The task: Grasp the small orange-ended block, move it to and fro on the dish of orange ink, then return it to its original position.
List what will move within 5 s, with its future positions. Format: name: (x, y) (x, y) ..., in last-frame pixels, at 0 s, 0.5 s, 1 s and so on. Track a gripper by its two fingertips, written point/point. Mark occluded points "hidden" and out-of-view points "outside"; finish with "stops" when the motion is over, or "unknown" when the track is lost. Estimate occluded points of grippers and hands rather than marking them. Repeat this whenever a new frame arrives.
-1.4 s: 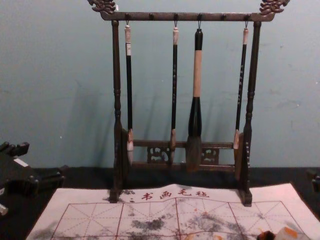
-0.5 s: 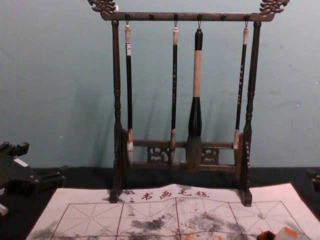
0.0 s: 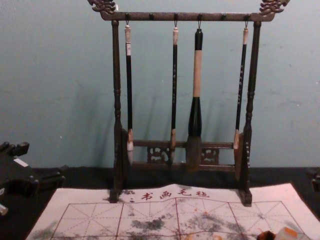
robot's right gripper: (311, 172)/outside (311, 170)/outside outside outside outside outside/(319, 209) outside/(309, 215) outside/(304, 214) outside/(301, 214) outside/(302, 214) outside/(299, 218)

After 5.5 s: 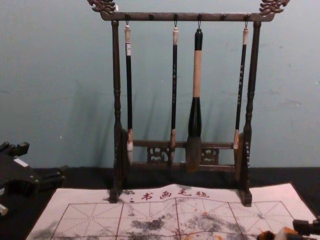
small orange-ended block: (285, 236) (284, 235) (283, 235) (280, 230) (282, 215) (258, 209) (232, 215) (212, 231) (202, 235) (192, 236) (191, 235)
robot's right gripper: (291, 237)/(296, 226) (295, 234)/(297, 230) (295, 233)/(297, 229) (296, 220)/(298, 216) (302, 201)/(304, 197) (284, 185)/(286, 181) (244, 203)/(246, 199) (225, 224)/(226, 218) (210, 231)/(211, 225) (199, 234)/(200, 229) (197, 226)/(198, 221)

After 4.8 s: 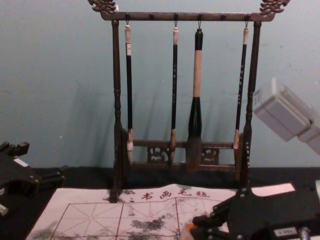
small orange-ended block: (187, 235) (195, 234) (200, 235) (193, 237) (183, 236) (184, 235) (192, 233) (193, 236) (194, 238) (190, 235) (198, 233)
robot's right gripper: (195, 230)/(197, 225) (202, 224)/(203, 219) (212, 231)/(212, 225) (199, 238)/(200, 232) (191, 234)/(192, 229) (192, 229)/(193, 224) (202, 225)/(203, 220) (209, 233)/(210, 227) outside/(201, 235) (196, 231)/(197, 226) (208, 225)/(209, 220)

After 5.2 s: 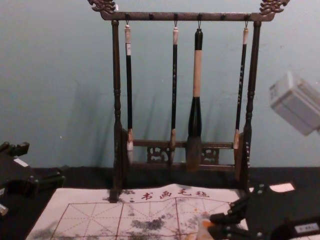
small orange-ended block: (204, 233) (197, 234) (190, 234) (187, 234) (200, 231) (224, 219) (249, 205) (269, 201) (279, 212) (286, 222) (284, 227)
robot's right gripper: (213, 228)/(214, 223) outside/(207, 235) (192, 238)/(193, 232) (196, 227)/(197, 222) (212, 223)/(213, 218) (221, 207)/(222, 202) (258, 183)/(259, 179) (293, 191)/(294, 186) (305, 202)/(306, 197) (305, 210)/(306, 205) (301, 216)/(302, 212)

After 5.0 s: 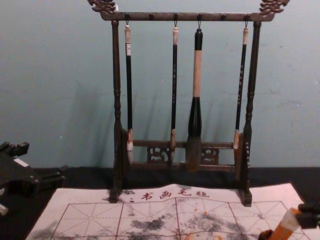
small orange-ended block: (284, 227) (282, 234) (280, 236) stops
robot's right gripper: (301, 216)/(302, 212) (293, 230)/(294, 226) (290, 238)/(291, 233) (290, 238)/(291, 233) (290, 238)/(291, 234) outside/(290, 228) outside/(292, 218) (277, 239)/(291, 197) (303, 159)/outside outside outside

